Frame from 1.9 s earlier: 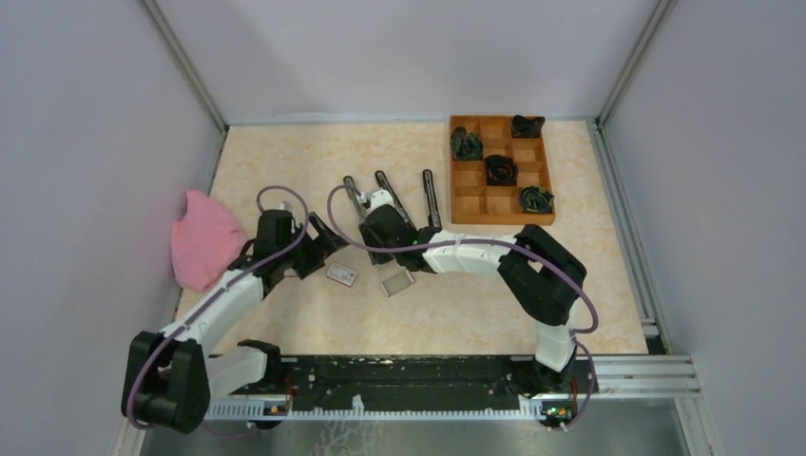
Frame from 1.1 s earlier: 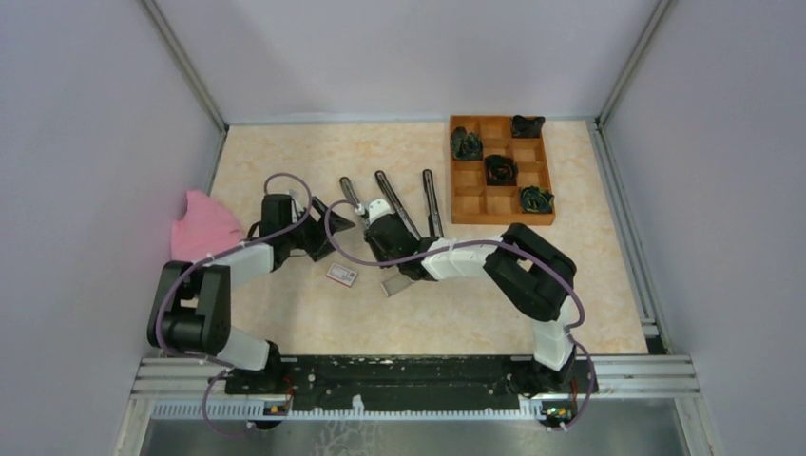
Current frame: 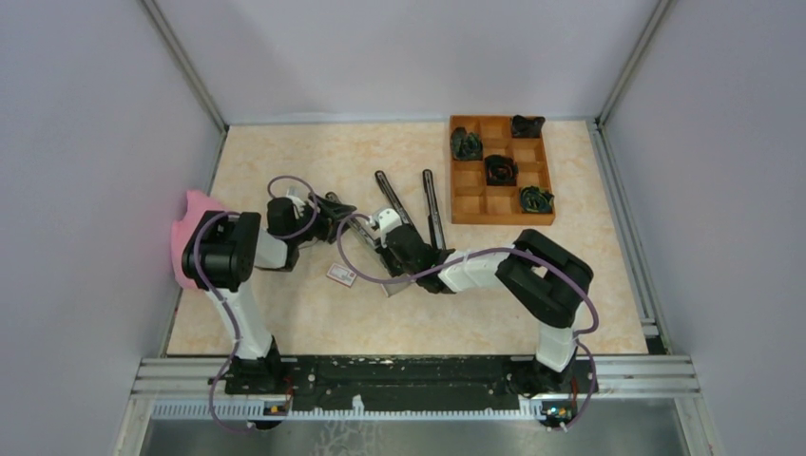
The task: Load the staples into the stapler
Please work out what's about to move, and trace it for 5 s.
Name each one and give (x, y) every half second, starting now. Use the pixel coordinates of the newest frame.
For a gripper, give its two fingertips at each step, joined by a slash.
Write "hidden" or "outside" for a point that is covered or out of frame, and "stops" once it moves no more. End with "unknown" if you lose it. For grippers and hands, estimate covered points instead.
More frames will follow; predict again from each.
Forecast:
grey stapler: (360, 231) (360, 229) (363, 233) (368, 241) (372, 250) (374, 256) (371, 256) (369, 255) (365, 252) (357, 249) (355, 248)
robot's left gripper: (350, 222)/(354, 207) (345, 208)/(351, 198) (344, 195)/(354, 192) (344, 207)/(359, 207) (341, 217)/(360, 219) (344, 223)/(368, 228) (340, 229)/(370, 233) (338, 238)/(371, 240) (323, 241)/(351, 231) (320, 259)/(346, 245) (319, 260)/(346, 245)
robot's right gripper: (383, 258)/(386, 255) (384, 259)/(387, 256) (382, 258)/(386, 255) (378, 255)/(381, 252) (370, 252)/(373, 249) (367, 251)/(370, 248) (366, 252)/(369, 248) (366, 251)/(368, 248) (366, 259)/(372, 250) (361, 256)/(372, 242) (362, 252)/(367, 245)

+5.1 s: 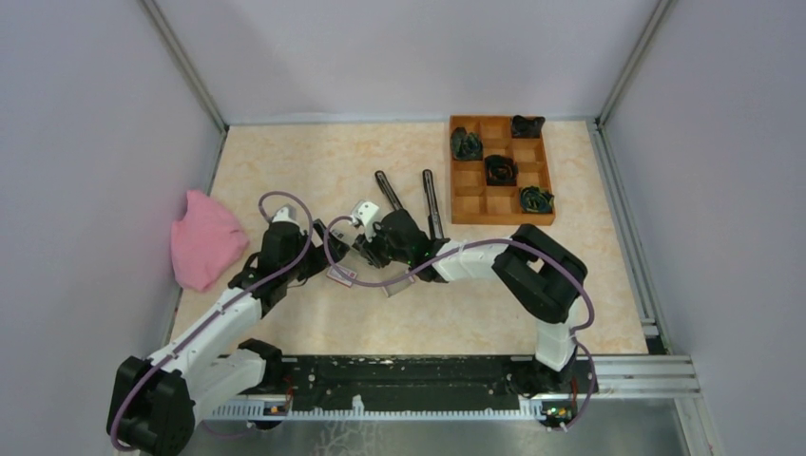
grey stapler: (355, 248) (355, 248) (349, 248) (336, 248) stops
black stapler: (401, 210) (401, 210) (401, 210) (401, 210) (401, 210) (400, 211) (397, 214) (393, 216) (384, 223) (379, 225) (374, 224)
robot's left gripper: (320, 261)/(346, 246) (321, 259)/(347, 245) (320, 259)/(346, 245) (303, 253)/(330, 236) (296, 246)/(321, 227) (316, 232)/(342, 215) (349, 218)/(371, 204) (365, 217)/(384, 201) (369, 220)/(382, 202) (366, 214)/(377, 197) (361, 201)/(369, 190)
robot's right gripper: (362, 252)/(367, 245) (364, 254)/(369, 247) (363, 254)/(369, 248) (340, 252)/(346, 246) (341, 264)/(353, 251) (390, 241)/(407, 229) (410, 239)/(423, 231) (413, 241)/(417, 239) (404, 248)/(407, 245) (401, 250)/(404, 247) (397, 249)/(400, 246)

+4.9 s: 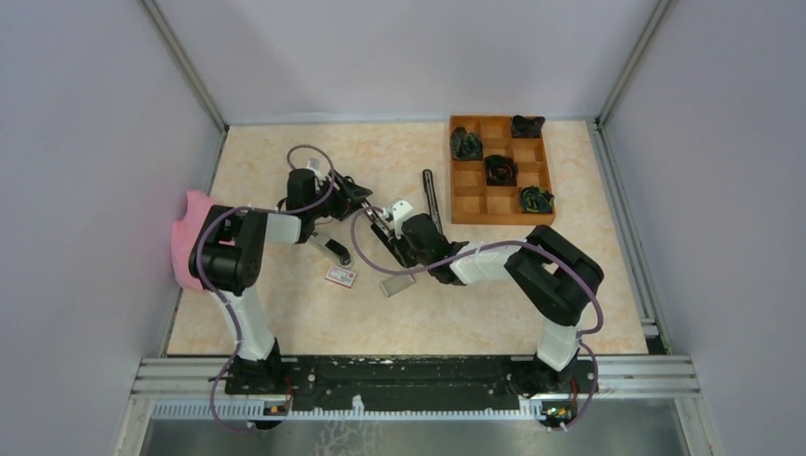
black stapler: (374, 223) (374, 227) (375, 232) (377, 237) (381, 238) (381, 239) (380, 237) (377, 235) (375, 234) stops
robot's left gripper: (361, 202)/(369, 190) (354, 190)/(363, 184) (354, 197)/(368, 196) (354, 205)/(373, 206) (353, 211)/(376, 214) (347, 214)/(375, 217) (350, 230)/(381, 230) (353, 227)/(381, 223) (340, 231)/(365, 223) (327, 242)/(354, 231) (327, 244)/(354, 233)
robot's right gripper: (397, 249)/(401, 247) (390, 247)/(393, 244) (384, 244)/(387, 241) (379, 242)/(382, 239) (378, 239)/(381, 236) (378, 239)/(381, 236) (377, 237)/(380, 234) (376, 242)/(384, 235) (382, 249)/(394, 237) (377, 237)/(385, 229) (378, 238)/(384, 232)

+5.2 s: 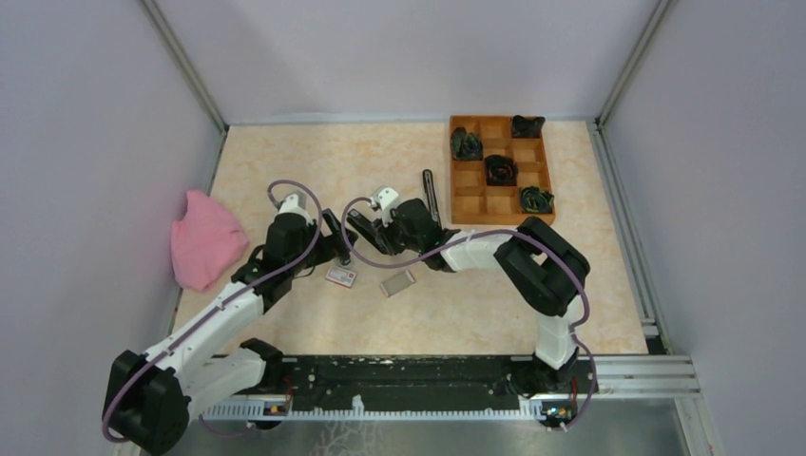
black stapler: (369, 232) (367, 231) (335, 238) stops
black stapler: (433, 215) (433, 215) (433, 215) (433, 215) (433, 215) (433, 217) (423, 218) (399, 218) (384, 220) stops
robot's left gripper: (327, 244)/(355, 234) (324, 242)/(351, 231) (306, 236)/(334, 222) (307, 235)/(334, 221) (331, 228)/(358, 216) (358, 217)/(382, 208) (369, 212)/(391, 201) (373, 217)/(389, 200) (371, 214)/(382, 196) (363, 205)/(372, 190) (360, 195)/(368, 186)
robot's right gripper: (379, 240)/(385, 234) (375, 238)/(381, 232) (344, 243)/(350, 236) (353, 251)/(364, 240) (404, 231)/(421, 222) (430, 241)/(447, 237) (431, 241)/(435, 239) (412, 237)/(416, 235) (401, 240)/(405, 237) stops

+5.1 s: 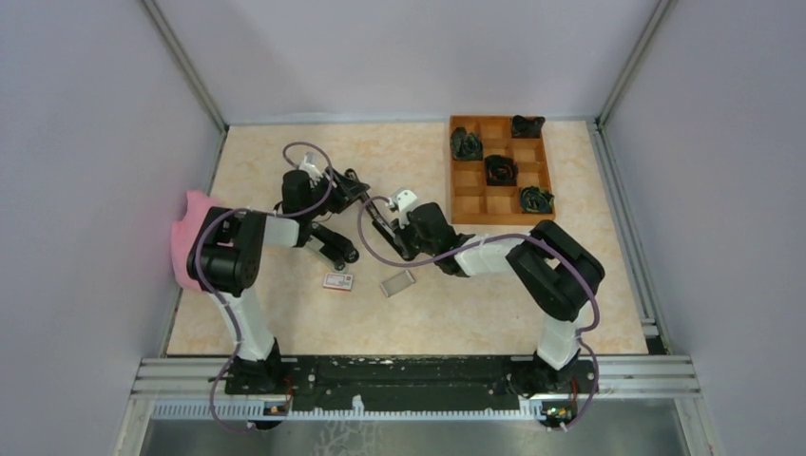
black stapler: (379, 218) (380, 222) (382, 226) (383, 230) (382, 232) (382, 234) (382, 235) (379, 235) (374, 232) stops
robot's left gripper: (360, 193)/(368, 185) (356, 189)/(366, 185) (363, 196)/(381, 198) (363, 204)/(386, 210) (355, 209)/(385, 215) (354, 220)/(385, 224) (351, 213)/(381, 212) (324, 226)/(352, 216) (316, 238)/(344, 225) stops
robot's right gripper: (396, 239)/(399, 237) (392, 239)/(395, 236) (385, 236)/(388, 233) (383, 234)/(385, 232) (380, 236)/(383, 233) (380, 235)/(382, 232) (382, 244)/(389, 237) (385, 241)/(396, 230) (380, 235)/(389, 225) (384, 241)/(390, 235) (383, 241)/(390, 234)

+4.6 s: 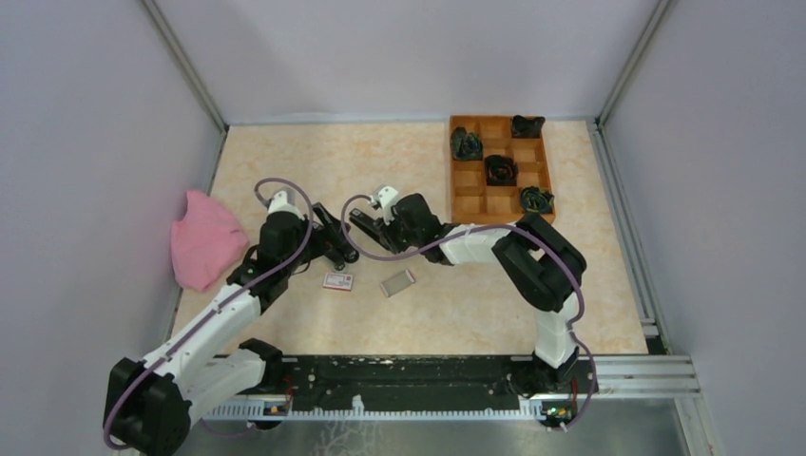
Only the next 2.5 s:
black stapler: (373, 231) (371, 229) (352, 234) stops
robot's left gripper: (320, 237)/(347, 225) (319, 238)/(347, 226) (306, 231)/(334, 217) (293, 230)/(323, 219) (270, 232)/(304, 224) (255, 244)/(290, 235)
robot's right gripper: (383, 240)/(389, 234) (383, 241)/(389, 234) (360, 245)/(368, 237) (383, 228)/(400, 216) (470, 213)/(502, 212) (523, 225)/(562, 233)

